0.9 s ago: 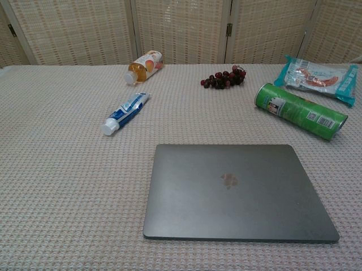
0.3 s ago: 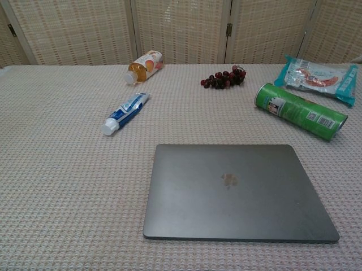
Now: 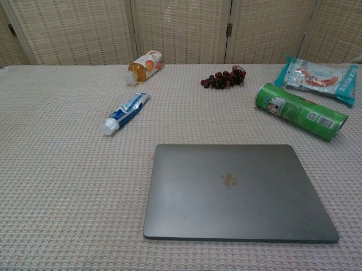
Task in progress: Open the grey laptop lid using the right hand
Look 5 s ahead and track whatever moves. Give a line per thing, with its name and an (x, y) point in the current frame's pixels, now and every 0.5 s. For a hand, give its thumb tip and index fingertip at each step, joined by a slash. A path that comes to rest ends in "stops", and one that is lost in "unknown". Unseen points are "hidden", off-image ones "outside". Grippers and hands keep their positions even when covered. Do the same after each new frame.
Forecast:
grey laptop: (234, 191) (234, 191) (234, 191) (234, 191) (233, 188) (230, 180) (225, 169) (221, 162) (219, 158) (216, 157) (214, 155)
left robot hand: outside outside outside outside outside outside outside (36, 190)/(74, 146) (76, 180)/(119, 153) (125, 180)/(161, 163) (143, 182)/(177, 170)
right robot hand: outside (317, 190)/(269, 131) (268, 233)/(214, 174) (242, 244)/(187, 190) (238, 239)/(183, 187) (232, 224)/(182, 181) (226, 197)/(180, 165) (220, 168)/(176, 140) (216, 151)/(173, 122) (213, 148)/(171, 118) (210, 148)/(170, 119)

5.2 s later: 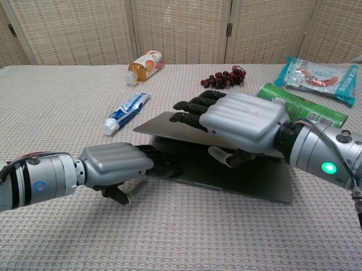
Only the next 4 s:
grey laptop: (214, 154) (216, 152) (220, 143) (226, 126) (233, 112) stops
left robot hand: (145, 182)/(180, 173) (147, 184)/(182, 175) (149, 185)/(184, 175) (149, 185)/(185, 175) (150, 186)/(186, 176) (151, 187)/(187, 177) (146, 177)/(182, 166) (103, 137)/(138, 122) (51, 99)/(85, 79)
right robot hand: (209, 149)/(170, 120) (213, 150)/(177, 120) (224, 124)/(192, 93) (241, 81)/(214, 49) (257, 51)/(236, 20) (262, 38)/(244, 8) (268, 30)/(255, 6) (269, 19)/(257, 0) outside

